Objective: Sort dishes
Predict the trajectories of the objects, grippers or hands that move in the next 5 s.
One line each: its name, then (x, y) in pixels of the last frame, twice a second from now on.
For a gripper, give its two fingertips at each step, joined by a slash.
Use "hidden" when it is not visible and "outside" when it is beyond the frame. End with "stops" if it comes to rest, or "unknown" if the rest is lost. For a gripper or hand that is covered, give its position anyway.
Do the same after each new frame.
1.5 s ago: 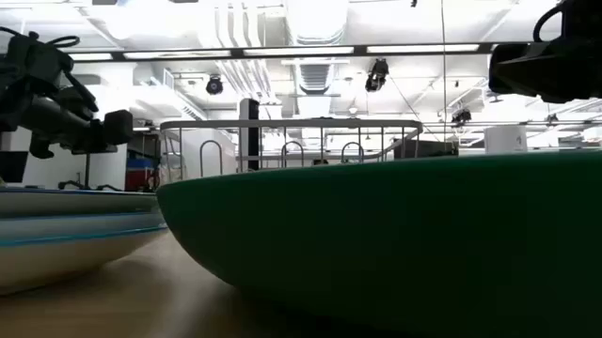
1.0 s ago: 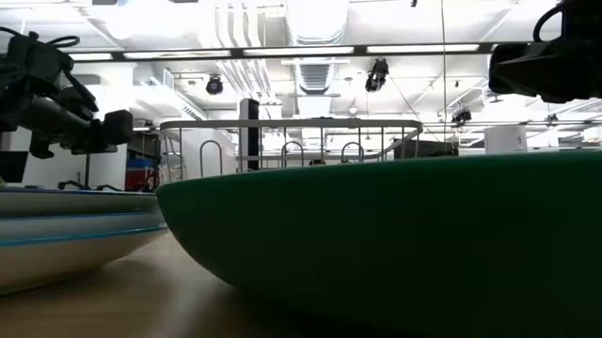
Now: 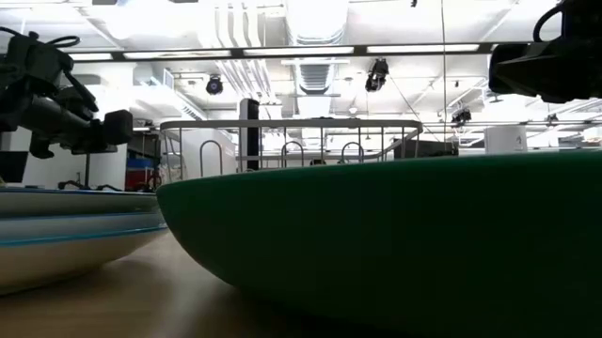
left gripper: (96, 107)/(126, 130) (96, 107)/(126, 130) (96, 107)/(126, 130) (96, 107)/(126, 130) (96, 106)/(127, 128) (113, 85)/(129, 118) (135, 58)/(131, 105) (157, 32)/(133, 93) (161, 35)/(134, 97) (164, 39)/(136, 101) (159, 34)/(138, 95)
right gripper: (496, 69)/(491, 88) (496, 69)/(491, 88) (496, 69)/(491, 88) (496, 69)/(491, 88) (496, 69)/(491, 88) (495, 60)/(491, 89) (493, 49)/(491, 91) (492, 38)/(491, 92) (492, 37)/(491, 92) (487, 30)/(492, 91) (476, 28)/(485, 87)

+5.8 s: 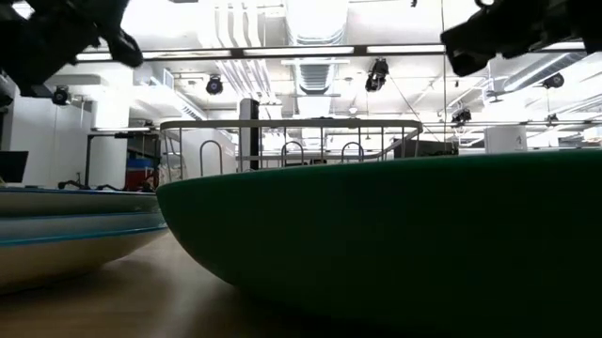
left gripper: (134, 0)/(139, 64) (130, 0)/(137, 55) (141, 0)/(145, 67) (162, 1)/(149, 83) (173, 20)/(151, 95) (182, 37)/(153, 108) (191, 51)/(156, 119) (208, 31)/(174, 97) (226, 18)/(186, 57) (224, 22)/(182, 55) (219, 39)/(177, 69)
right gripper: (440, 37)/(457, 73) (421, 53)/(443, 84) (414, 50)/(441, 81) (414, 55)/(439, 80) (422, 74)/(446, 94) (425, 80)/(448, 98) (422, 84)/(449, 97) (418, 79)/(446, 85) (459, 121)/(453, 94) (476, 155)/(462, 131) (479, 177)/(466, 162)

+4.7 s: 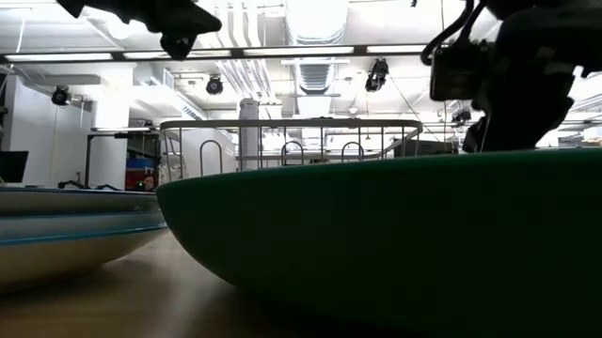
green plate: (423, 238) (423, 238) (436, 238) (428, 83) (365, 11) (344, 68) (356, 91) (365, 116) (366, 122) (373, 124) (377, 125)
left gripper: (221, 25)/(180, 58) (218, 49)/(176, 77) (226, 35)/(181, 71) (229, 0)/(186, 42) outside outside outside outside outside outside outside
right gripper: (480, 166)/(465, 148) (478, 184)/(467, 171) (467, 184)/(461, 173) (436, 69)/(430, 60) (378, 0)/(372, 0) (345, 8)/(340, 5) (362, 31)/(354, 28) (372, 56)/(357, 53) (377, 62)/(359, 58) (388, 67)/(370, 63) (397, 78)/(369, 76)

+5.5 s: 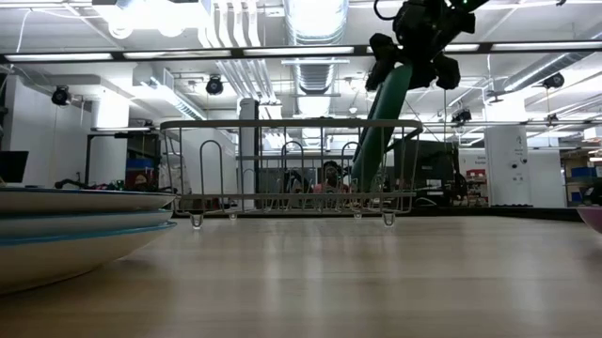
green plate: (381, 127) (384, 120) (389, 121) (364, 118) (344, 134) (324, 150) (305, 165) (305, 165) (305, 165) (307, 165) (312, 127)
left gripper: outside outside outside (230, 0)/(188, 6) (232, 6)/(186, 12) (234, 13)/(183, 18) (236, 19)/(181, 24) (230, 34)/(174, 31) (224, 50)/(167, 38) (229, 44)/(172, 33) outside
right gripper: (406, 88)/(369, 89) (410, 79)/(391, 64) (410, 77)/(386, 71) (379, 68)/(357, 56) (359, 84)/(342, 77) (340, 100)/(327, 97) (320, 116)/(312, 117) (322, 136)/(315, 134) (324, 157)/(317, 150) (327, 154)/(320, 148) (328, 97)/(320, 93)

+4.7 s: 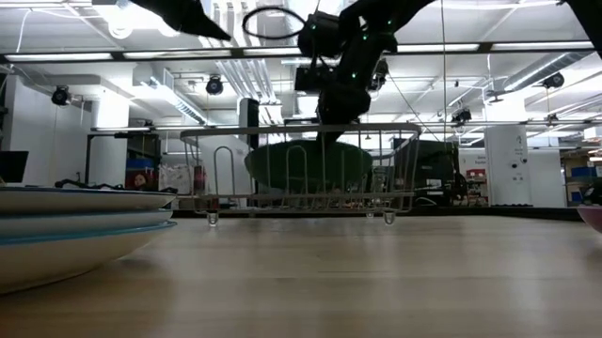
green plate: (309, 164) (314, 102) (304, 26) (335, 44) (347, 82) (357, 93) (380, 102) (394, 109) (394, 121) (374, 138) (341, 157)
wire dish rack: (301, 172) (303, 172) (303, 172) (303, 172) (303, 172) (303, 172) (303, 172) (305, 172) (312, 172) stops
left gripper: (231, 39)/(175, 29) outside (210, 7)/(190, 10) (219, 70)/(207, 38) (218, 96)/(206, 60) (209, 115)/(201, 82) (210, 129)/(204, 95) (218, 135)/(213, 106) (224, 136)/(220, 110) stops
right gripper: (328, 150)/(321, 146) (327, 62)/(320, 57) (313, 0)/(309, 0) (350, 9)/(346, 7) (360, 26)/(358, 20) (365, 38)/(363, 32) (380, 45)/(378, 39) (390, 51)/(388, 46) (389, 67)/(387, 62) (382, 79)/(379, 70) (374, 85)/(367, 70)

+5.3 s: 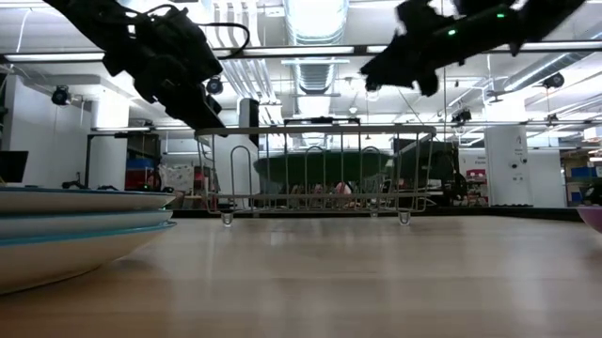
green plate: (322, 169) (324, 172) (324, 172) (324, 172) (324, 172) (321, 163) (317, 152) (313, 138) (309, 129) (305, 119) (302, 114)
left gripper: (227, 135)/(221, 110) (229, 131)/(224, 128) (229, 131)/(224, 128) (229, 131)/(224, 128) (229, 131)/(224, 128) (231, 119)/(217, 119) (234, 103)/(208, 108) (232, 81)/(198, 90) (218, 50)/(184, 60) (204, 19)/(169, 31) (196, 0)/(160, 13)
right gripper: (369, 89)/(360, 70) (365, 113)/(356, 113) (369, 137)/(357, 131) (366, 149)/(355, 144) (363, 160)/(354, 157) (354, 149)/(346, 145) (343, 131)/(336, 128) (330, 109)/(324, 105) (317, 88)/(312, 84) (304, 68)/(300, 62) (296, 55)/(293, 50)

